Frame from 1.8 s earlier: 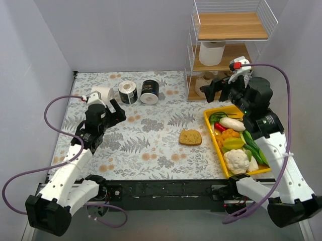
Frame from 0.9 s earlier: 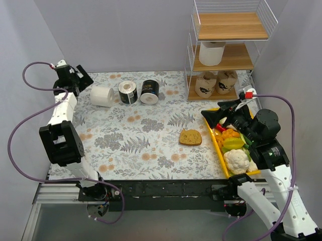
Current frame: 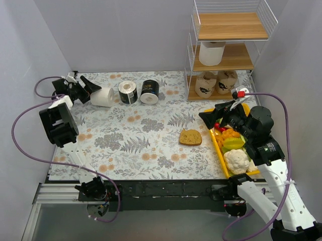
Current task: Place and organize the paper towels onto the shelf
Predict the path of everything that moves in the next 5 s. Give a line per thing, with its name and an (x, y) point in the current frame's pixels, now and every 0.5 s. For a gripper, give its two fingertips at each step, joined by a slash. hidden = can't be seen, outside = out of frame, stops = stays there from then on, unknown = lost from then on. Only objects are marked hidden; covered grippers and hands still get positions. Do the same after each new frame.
plain white paper towel roll: (103, 96) (108, 98) (110, 98) (111, 99) (119, 107) (131, 116) (145, 124) (151, 128) stops
robot's left gripper: (94, 96)/(101, 87) (100, 98)/(105, 90) (104, 103)/(108, 95) (104, 102)/(107, 97) (100, 98)/(102, 94) (118, 106)/(123, 103) (144, 123)/(151, 123) (147, 119)/(165, 118) (118, 108)/(134, 102) (96, 113)/(113, 105) (86, 115)/(102, 103)
robot's right gripper: (200, 112)/(214, 105) (200, 112)/(215, 105) (201, 114)/(216, 107) (201, 114)/(216, 106) (202, 114)/(217, 107) (204, 117)/(220, 110) (204, 117)/(220, 110) (201, 117)/(216, 113) (183, 121)/(196, 118) (140, 122)/(152, 115) (138, 128)/(148, 121)

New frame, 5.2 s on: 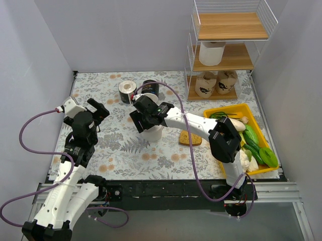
plain white paper towel roll: (151, 128) (152, 127) (164, 114) (194, 87) (232, 64) (242, 57) (242, 55) (241, 52) (238, 51) stops
robot's left gripper: (85, 115)/(101, 103) (85, 115)/(101, 103) (85, 115)/(101, 103) (86, 115)/(102, 104) (86, 115)/(102, 104) (86, 115)/(102, 104) (86, 115)/(102, 104) (86, 115)/(102, 104) (87, 115)/(103, 104) (87, 115)/(103, 104) (92, 114)/(108, 104)
robot's right gripper: (139, 129)/(149, 124) (142, 128)/(147, 124) (151, 123)/(156, 118) (194, 88)/(200, 83) (224, 68)/(231, 63) (227, 59)/(234, 55) (228, 56)/(235, 52) (229, 54)/(237, 49) (231, 47)/(240, 42) (231, 48)/(242, 44) (218, 78)/(236, 76)

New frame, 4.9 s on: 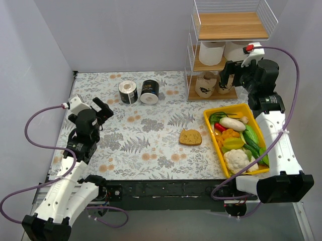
black-wrapped paper towel roll: (128, 92) (128, 92) (128, 92) (128, 91) (128, 90) (128, 90) (128, 91) (131, 99) (149, 115) (159, 121) (161, 123)
robot's left gripper: (90, 115)/(107, 104) (106, 103)/(122, 96) (109, 93)/(121, 86) (114, 96)/(125, 90) (114, 93)/(126, 87) (115, 88)/(126, 83) (119, 91)/(126, 87) (122, 98)/(127, 96) (137, 110)/(144, 109) (150, 116)/(156, 116) (147, 107)/(163, 106)
robot's right gripper: (220, 72)/(239, 69) (211, 99)/(227, 96) (211, 102)/(226, 97) (211, 102)/(227, 97) (211, 102)/(226, 97) (211, 102)/(226, 97) (211, 102)/(226, 97) (207, 104)/(221, 99) (212, 104)/(227, 101) (214, 107)/(229, 106) (202, 114)/(217, 110)

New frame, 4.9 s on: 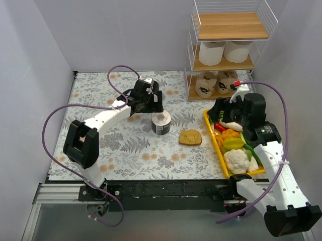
black-wrapped paper towel roll: (161, 123) (161, 123) (161, 123) (161, 123) (161, 123) (161, 123) (172, 110) (199, 74) (223, 45) (230, 30) (228, 24)
robot's left gripper: (147, 110)/(163, 110) (117, 103)/(134, 98) (107, 112)/(125, 106) stops
robot's right gripper: (207, 112)/(222, 109) (168, 121)/(180, 114) (149, 122)/(159, 115) (151, 124)/(160, 117) (153, 124)/(160, 117) (153, 125)/(160, 119) (158, 125)/(162, 119) (175, 86)/(181, 79) (213, 48)/(222, 42) (215, 35)/(224, 29) (211, 28)/(220, 22)

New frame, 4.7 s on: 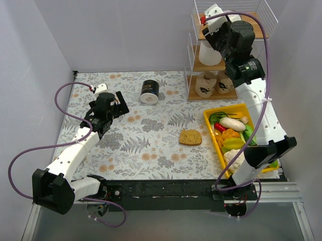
black-wrapped paper towel roll: (228, 27) (227, 22) (227, 18) (225, 13) (222, 12) stops
robot's left gripper: (107, 112)/(125, 105) (107, 112)/(125, 105) (107, 112)/(125, 105) (107, 112)/(125, 105) (108, 112)/(125, 105) (109, 111)/(126, 105) (101, 110)/(119, 102) (98, 109)/(115, 99) (99, 109)/(116, 100) (101, 109)/(118, 100) (101, 109)/(118, 101)
robot's right gripper: (213, 32)/(222, 25) (211, 27)/(221, 20) (210, 23)/(224, 13) (210, 14)/(230, 2) (220, 16)/(241, 8) (217, 34)/(235, 29) (179, 73)/(194, 64) (150, 99)/(159, 86) (143, 93)/(156, 88) (150, 88)/(163, 87) (145, 90)/(155, 89)

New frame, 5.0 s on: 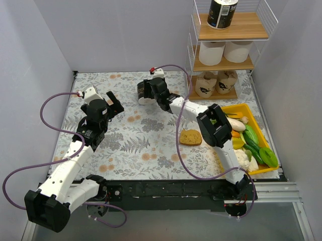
black-wrapped paper towel roll: (146, 93) (146, 102) (146, 106) (146, 106) (146, 106) (146, 106) (153, 96) (174, 77) (215, 51) (254, 25) (256, 19)
robot's right gripper: (145, 91)/(155, 90) (146, 114)/(155, 111) (140, 100)/(151, 95) (136, 105)/(145, 98) (138, 108)/(145, 101) (139, 107)/(143, 103) (146, 110)/(149, 104) (159, 85)/(164, 78) (199, 58)/(206, 52) (241, 25)/(250, 21) (241, 21)/(250, 17)

